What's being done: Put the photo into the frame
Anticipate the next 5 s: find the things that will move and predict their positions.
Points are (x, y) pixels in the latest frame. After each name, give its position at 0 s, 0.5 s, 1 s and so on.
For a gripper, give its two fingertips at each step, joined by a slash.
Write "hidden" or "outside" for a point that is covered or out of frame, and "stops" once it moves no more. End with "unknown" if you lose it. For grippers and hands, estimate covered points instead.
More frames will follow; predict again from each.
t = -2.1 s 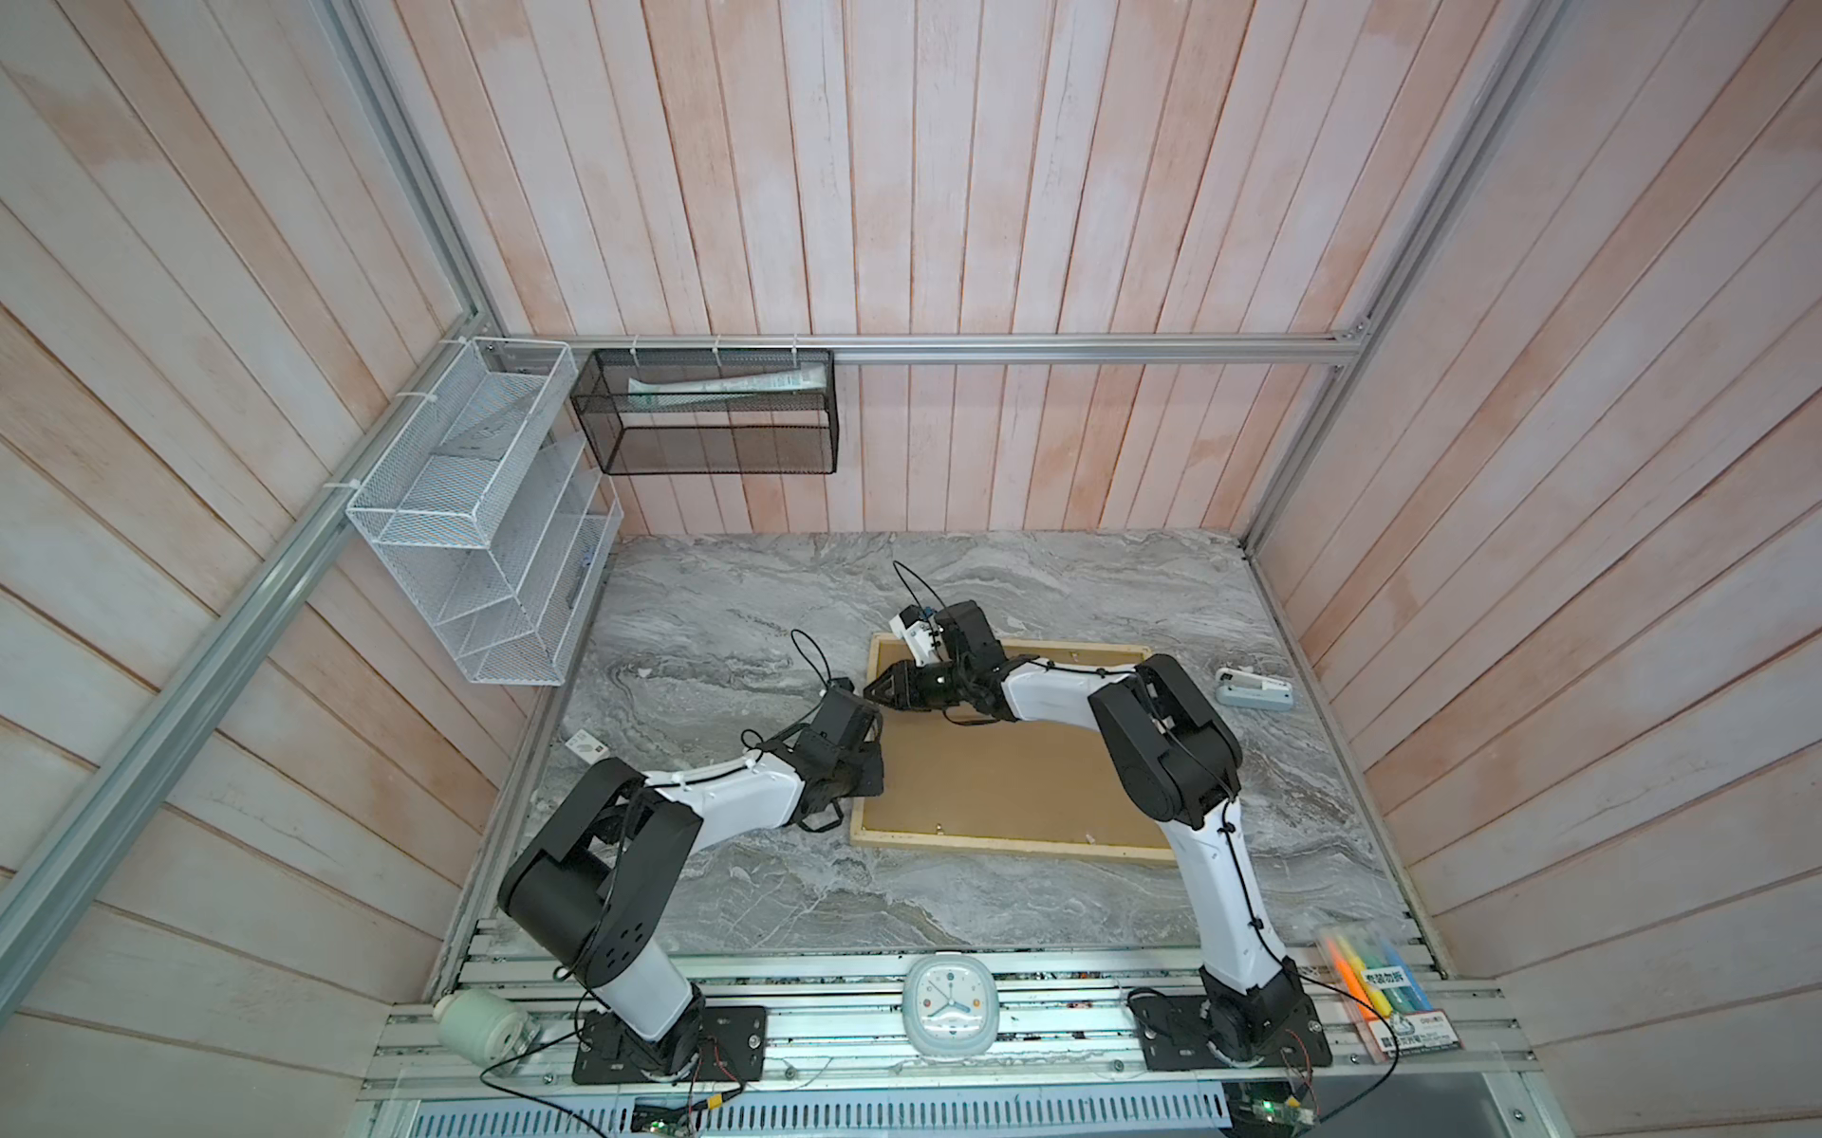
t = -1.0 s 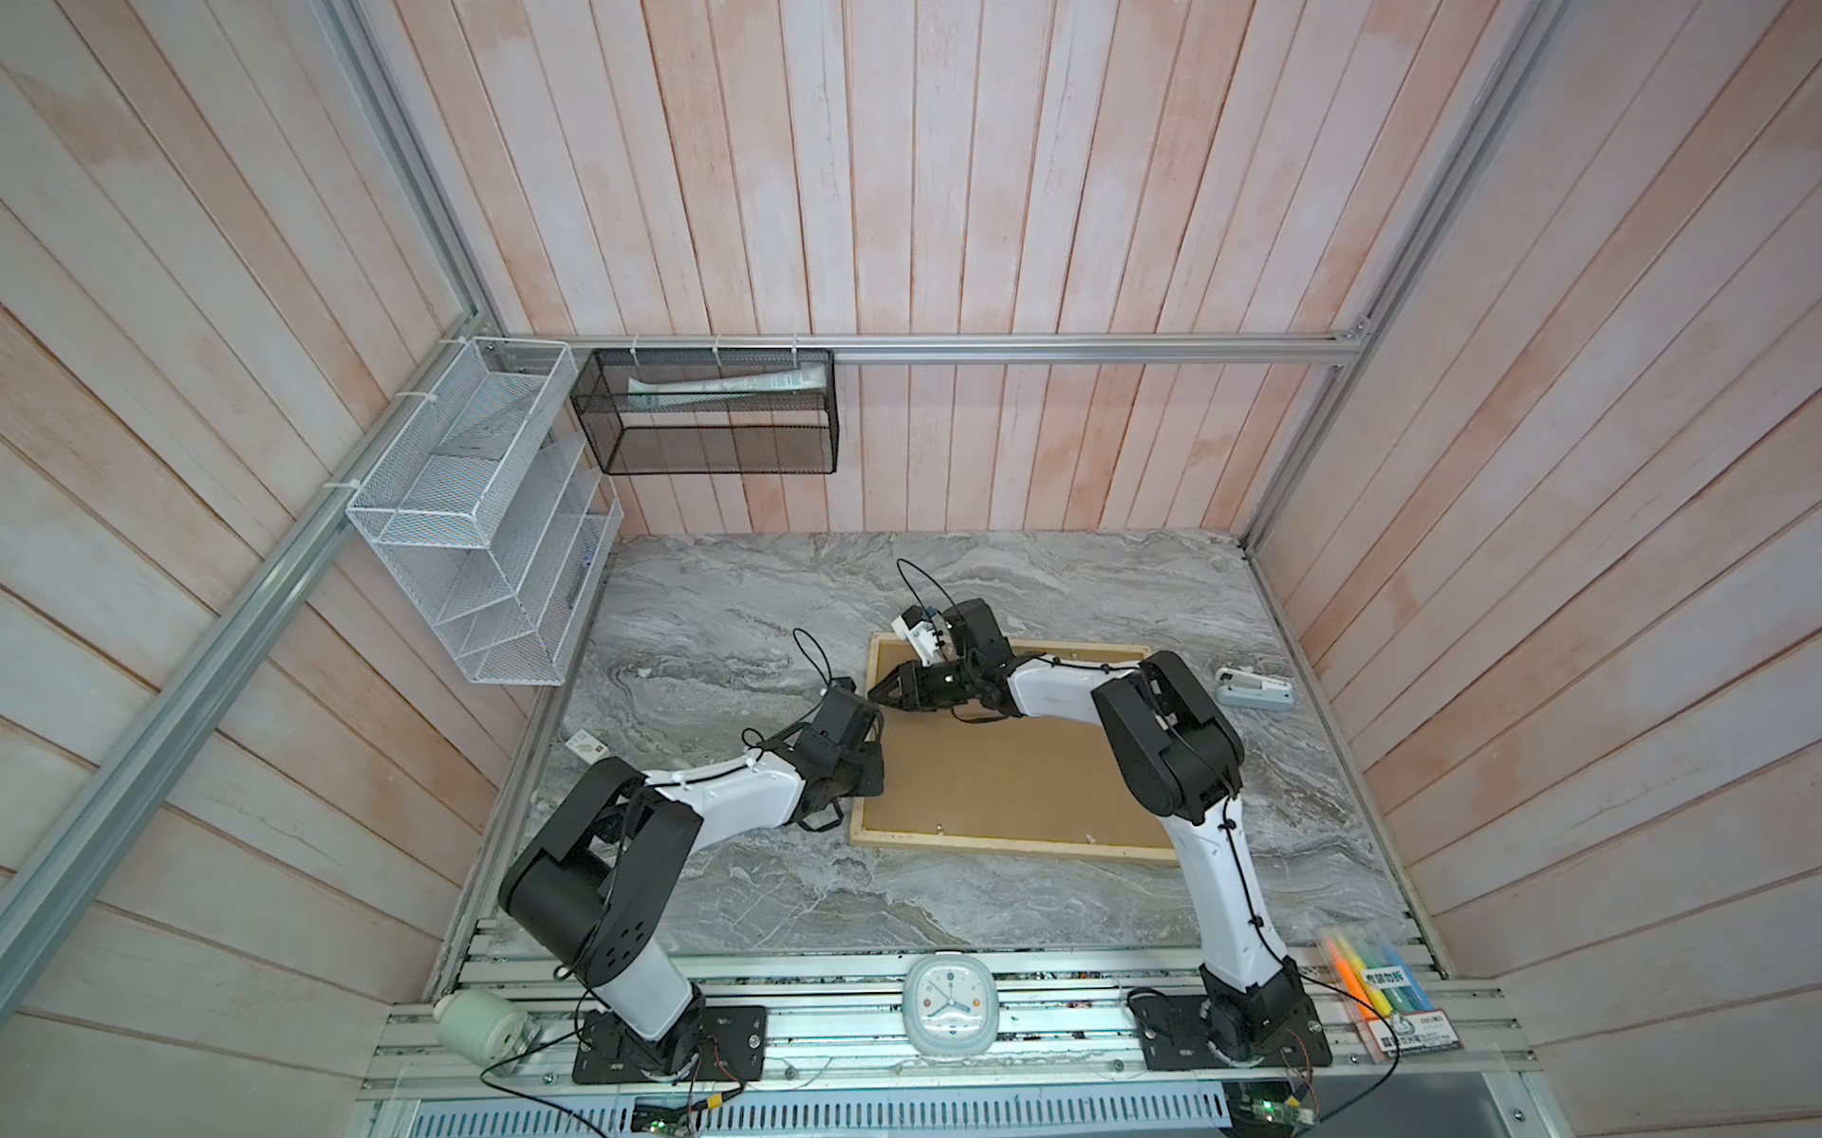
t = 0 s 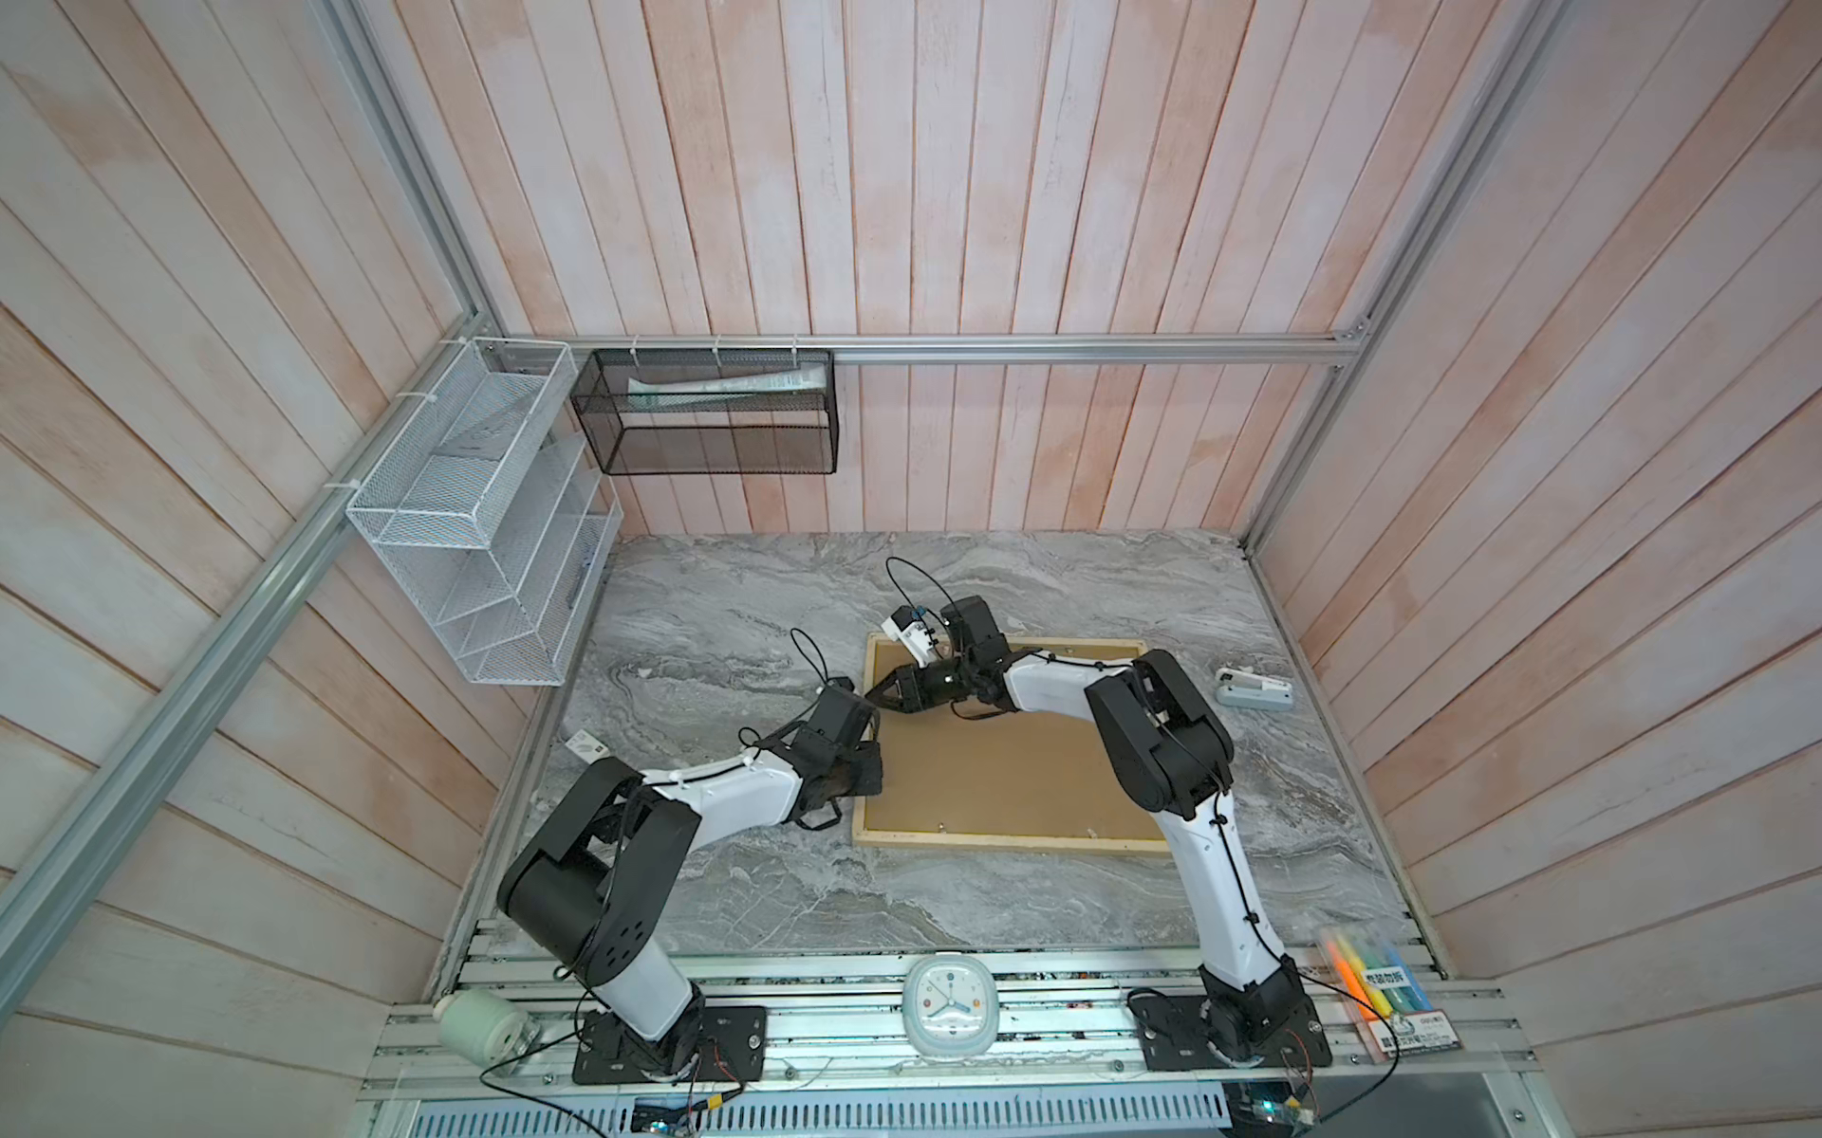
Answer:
wooden picture frame with forest photo: (1014, 740) (1015, 738) (1001, 728) (976, 714) stops
robot's left gripper: (859, 767)/(869, 766) (857, 766)/(866, 765) (833, 754)/(842, 753) (813, 747)/(833, 744) (808, 735)/(830, 733) (817, 732)/(839, 731) (841, 735)/(865, 737) (873, 732)/(899, 739) (901, 739)/(933, 756) (941, 767)/(975, 796) (992, 787)/(1019, 820)
robot's right gripper: (863, 706)/(870, 704) (871, 707)/(882, 707) (977, 667)/(997, 669) (1070, 681)/(1098, 686) (1107, 693)/(1128, 696) (1109, 703)/(1126, 705) (1114, 706)/(1125, 707) (1114, 702)/(1122, 703) (1125, 688)/(1134, 688) (1143, 634)/(1149, 634) (1146, 613)/(1154, 614)

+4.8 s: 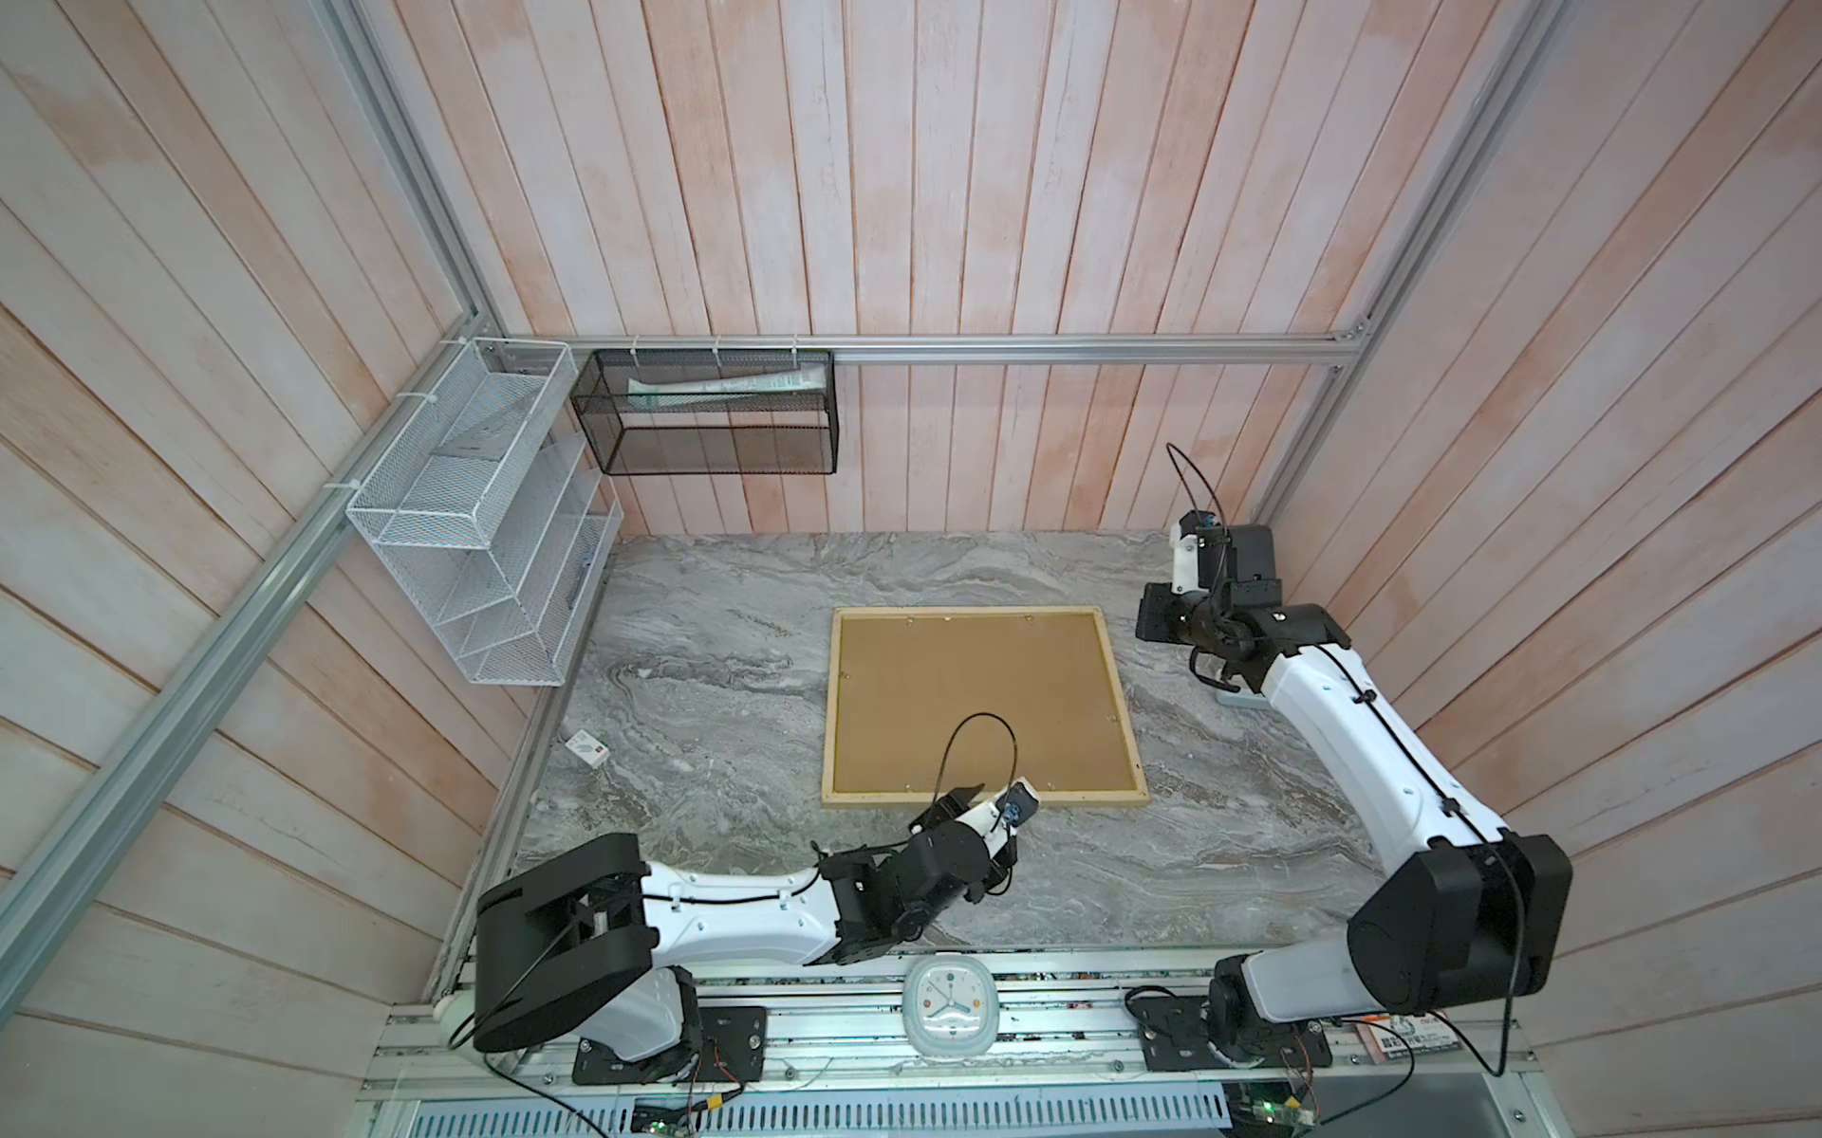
robot's left gripper: (982, 786)/(1011, 821) (984, 786)/(1010, 819) (980, 784)/(1006, 816) (977, 786)/(1002, 817) (976, 786)/(1002, 817) (983, 790)/(1010, 827) (982, 789)/(1004, 827) (980, 764)/(1000, 798) (989, 759)/(1000, 779) (999, 755)/(1005, 771) (982, 752)/(987, 766)
robot's right gripper: (1152, 605)/(1152, 605) (1128, 680)/(1145, 682) (1119, 712)/(1138, 714) (1114, 691)/(1126, 692) (1113, 693)/(1120, 694) (1118, 692)/(1125, 692) (1126, 664)/(1134, 664) (1130, 660)/(1138, 660) (1132, 661)/(1140, 662) (1139, 651)/(1149, 652) (1223, 652)/(1241, 657)

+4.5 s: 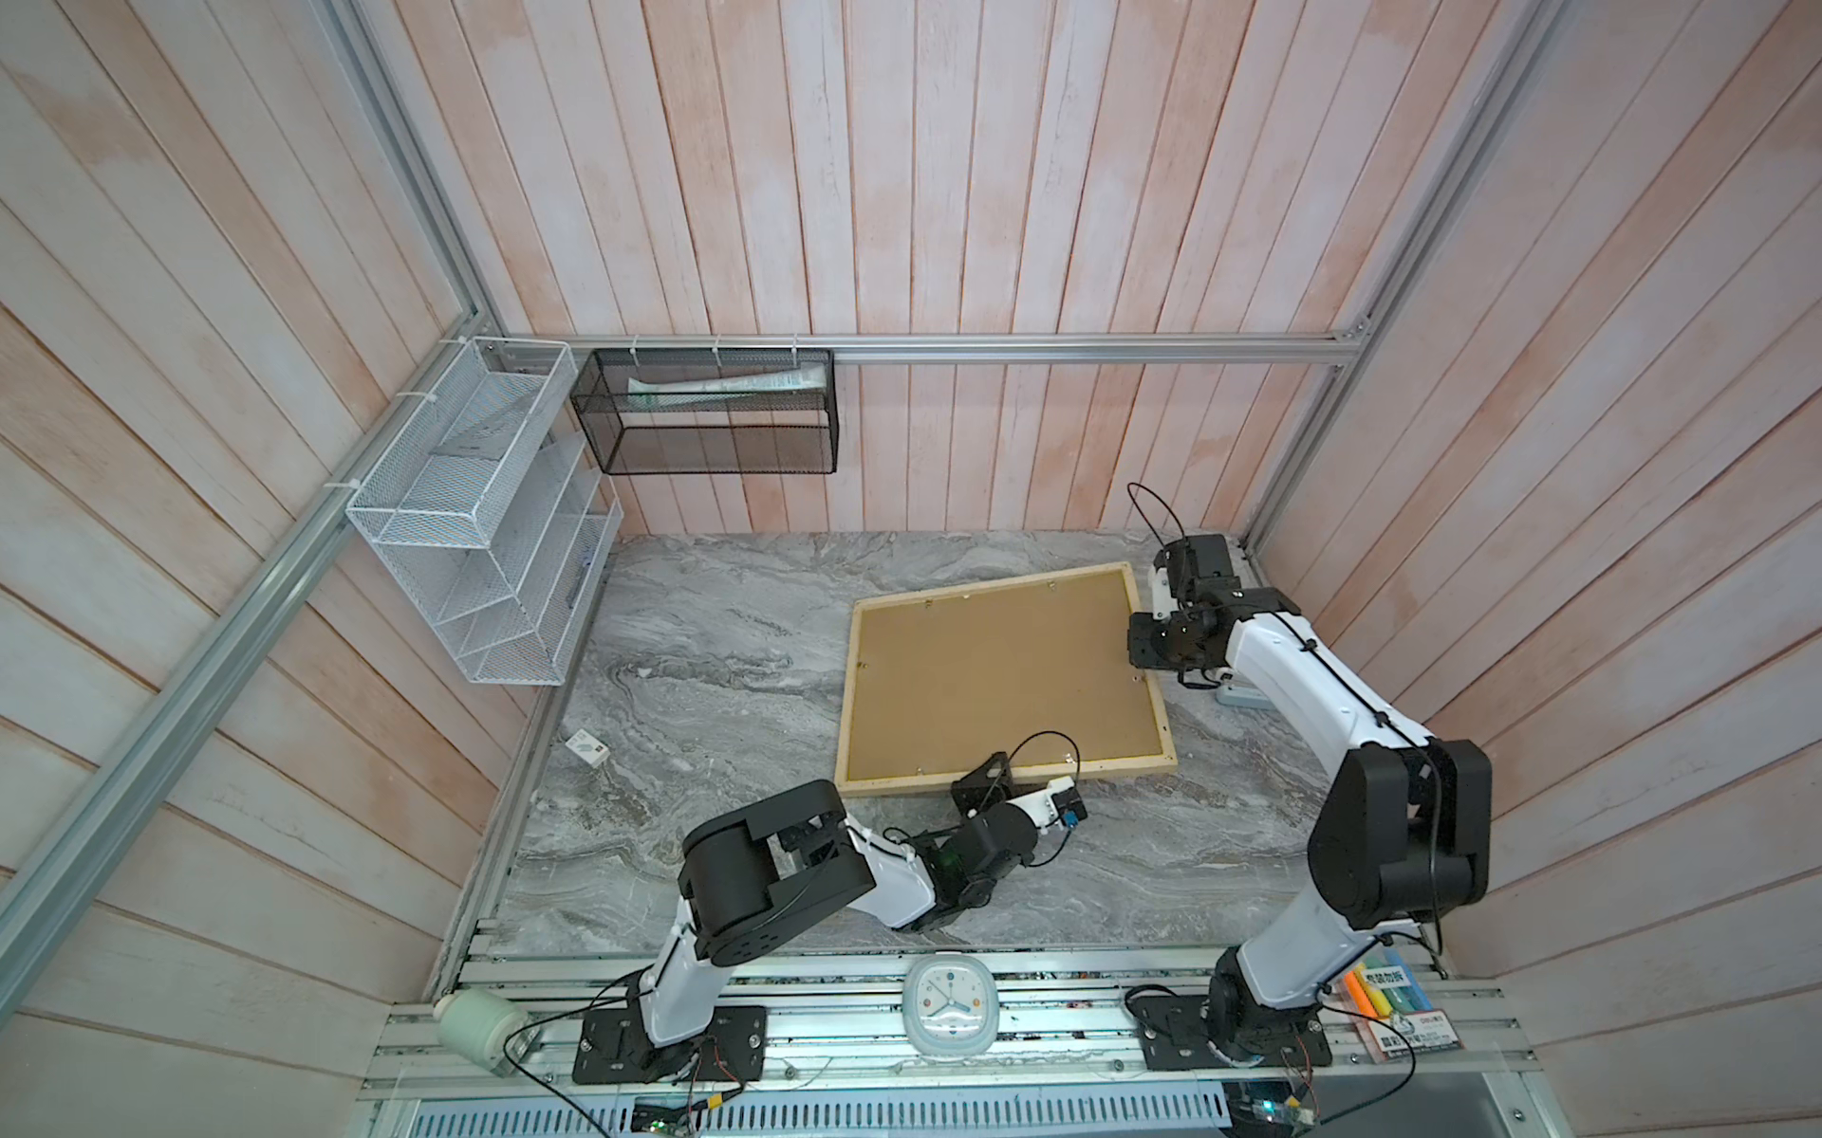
wooden picture frame with forest photo: (999, 677) (980, 666) (960, 655) (949, 635) (941, 611) (921, 596) (894, 584) (928, 580) (941, 637) (934, 674) (930, 685)
robot's left gripper: (1000, 754)/(1006, 770) (982, 751)/(987, 764) (1004, 701)/(1009, 713) (991, 658)/(1000, 672) (992, 601)/(1004, 613) (974, 557)/(988, 566) (900, 515)/(915, 519) (915, 482)/(928, 481) (886, 566)/(894, 560) (863, 613)/(870, 605) (845, 634)/(851, 626)
robot's right gripper: (1141, 650)/(1152, 651) (1225, 653)/(1244, 659) (1220, 666)/(1238, 674) (1211, 673)/(1228, 681) (1208, 672)/(1224, 680) (1201, 680)/(1217, 688) (1190, 686)/(1204, 693) (1184, 686)/(1197, 693) (1176, 689)/(1190, 697) stops

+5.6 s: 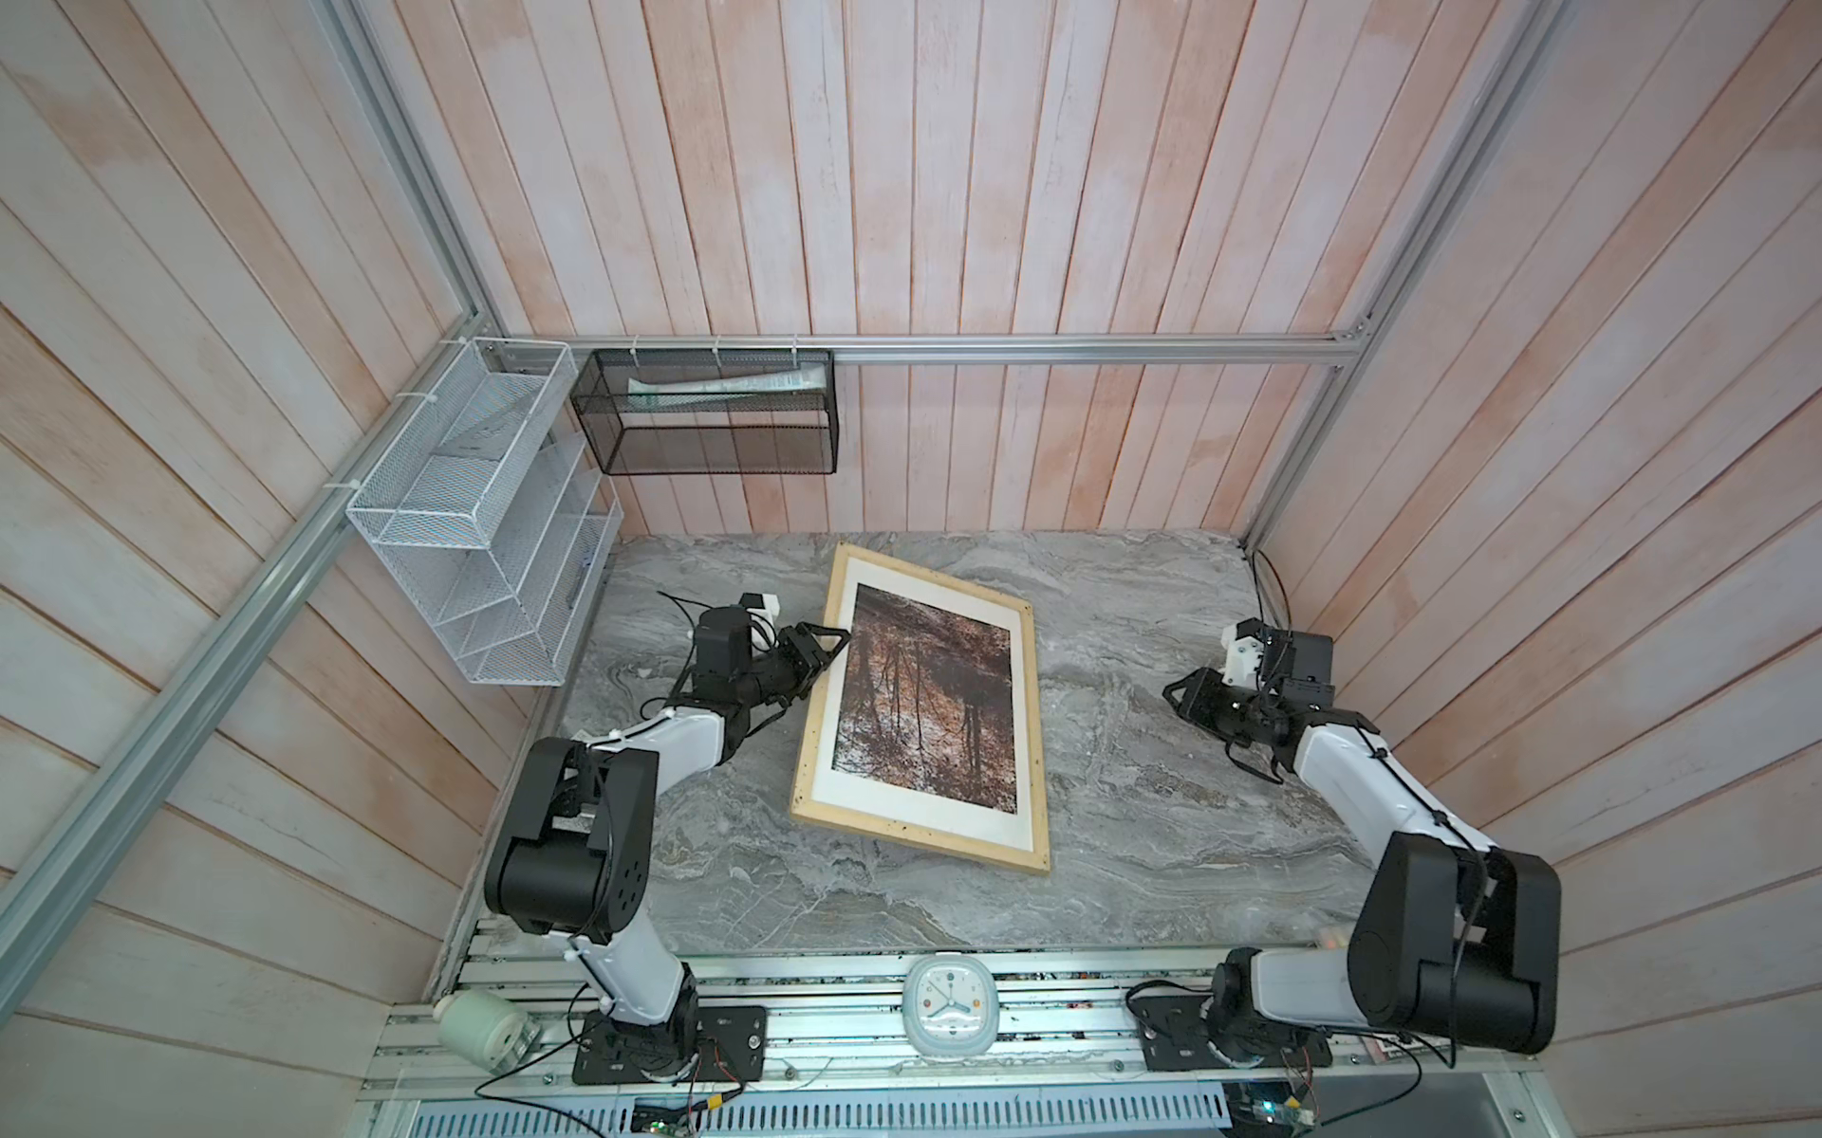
robot's left gripper: (835, 654)/(849, 634) (837, 685)/(852, 666) (826, 698)/(845, 679) (804, 690)/(828, 674) (770, 746)/(793, 734) (775, 784)/(800, 774) (792, 796)/(817, 787) (809, 809)/(834, 801) (848, 819)/(872, 813) (841, 797)/(867, 788) (790, 693)/(816, 681)
robot's right gripper: (1167, 691)/(1182, 700) (1157, 704)/(1172, 713) (1101, 716)/(1118, 725) (1088, 719)/(1104, 727) (1091, 693)/(1103, 698) (1087, 679)/(1096, 683) (1064, 665)/(1070, 667) (1034, 652)/(1040, 654) (1006, 644)/(1012, 645) (1007, 650)/(1018, 652) (1078, 685)/(1095, 692)

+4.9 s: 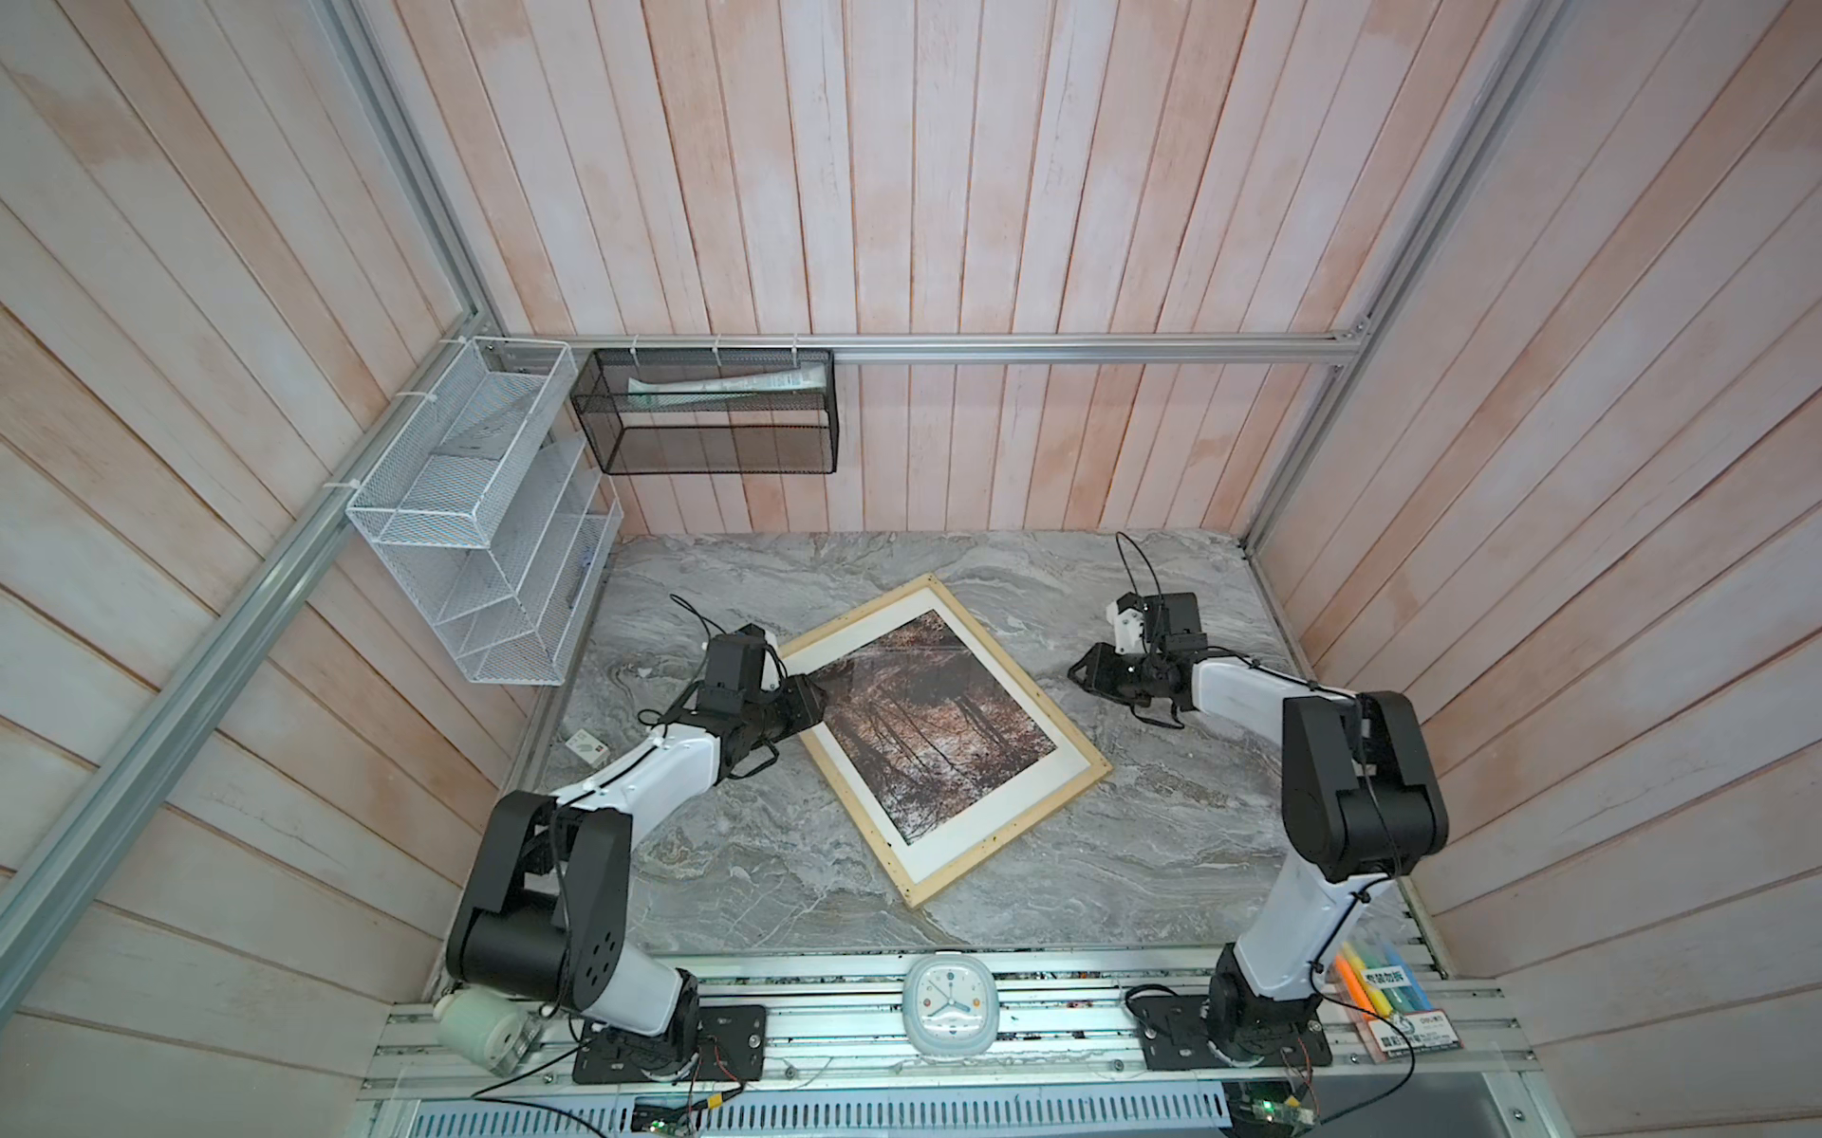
robot's left gripper: (799, 709)/(826, 697) (769, 641)/(795, 630) (764, 633)/(788, 623) (766, 638)/(789, 628) (769, 644)/(791, 635) (771, 671)/(791, 659) (782, 711)/(804, 700) (798, 766)/(822, 755) (792, 793)/(821, 782) (796, 728)/(826, 717) (770, 644)/(798, 633)
robot's right gripper: (1069, 674)/(1084, 679) (1090, 732)/(1112, 742) (1072, 767)/(1094, 778) (1068, 766)/(1091, 777) (1071, 778)/(1095, 790) (1066, 759)/(1090, 770) (1063, 704)/(1087, 714) (1060, 677)/(1083, 687) (1047, 667)/(1067, 677) (1060, 694)/(1080, 704) (1074, 723)/(1096, 733)

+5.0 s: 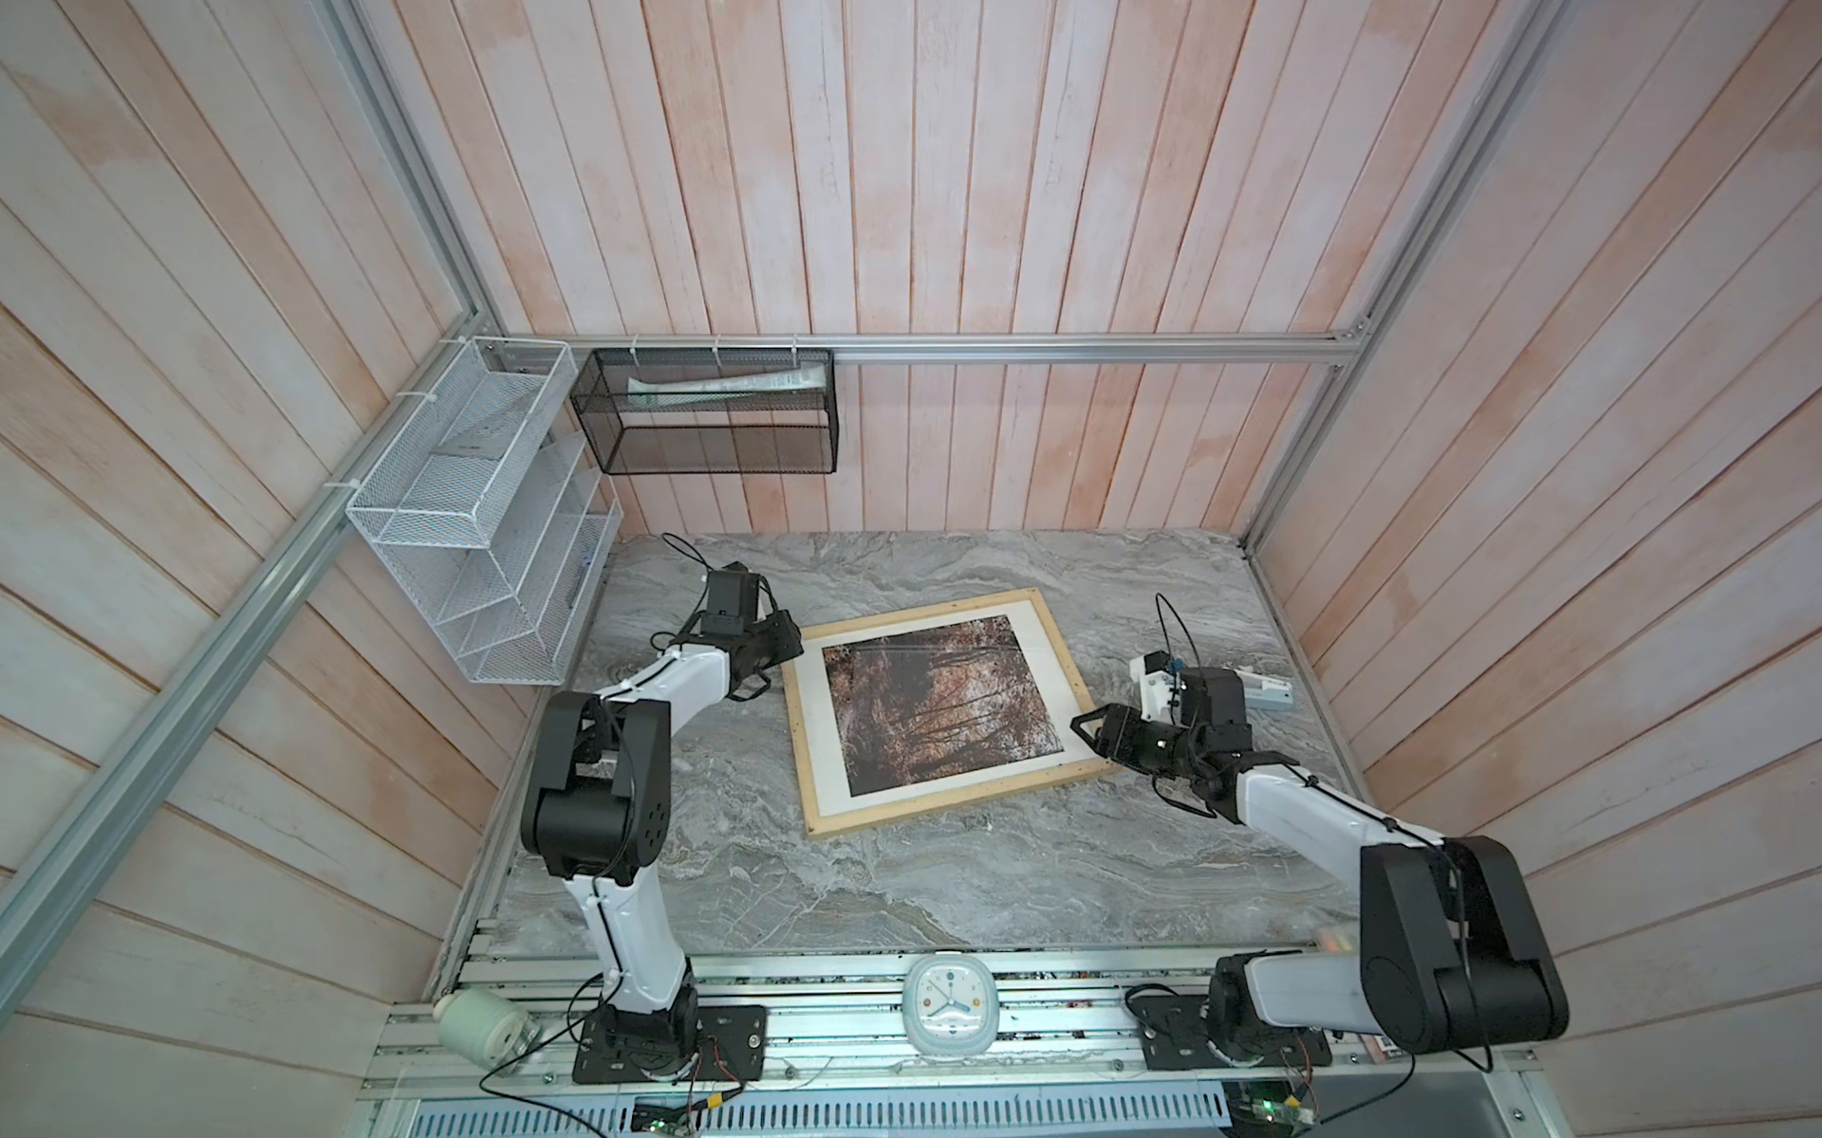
wooden picture frame with forest photo: (937, 703) (937, 703) (937, 703) (937, 700) (974, 697) (967, 696) (960, 695) (954, 694) (951, 697) (948, 700) (942, 711)
robot's left gripper: (770, 644)/(798, 633) (780, 616)/(805, 607) (794, 618)/(817, 609) (795, 625)/(816, 616) (819, 663)/(842, 656) (834, 715)/(857, 708) (842, 751)/(866, 742) (836, 743)/(864, 734) (840, 703)/(861, 695) (836, 714)/(849, 709) (830, 723)/(844, 717)
robot's right gripper: (1074, 723)/(1096, 733) (1046, 795)/(1067, 805) (1038, 783)/(1060, 793) (1046, 767)/(1068, 777) (1067, 738)/(1088, 749) (1065, 709)/(1084, 720) (1062, 704)/(1080, 715) (1051, 698)/(1068, 709) (1054, 692)/(1067, 702) (1054, 700)/(1061, 704) (1054, 719)/(1059, 723)

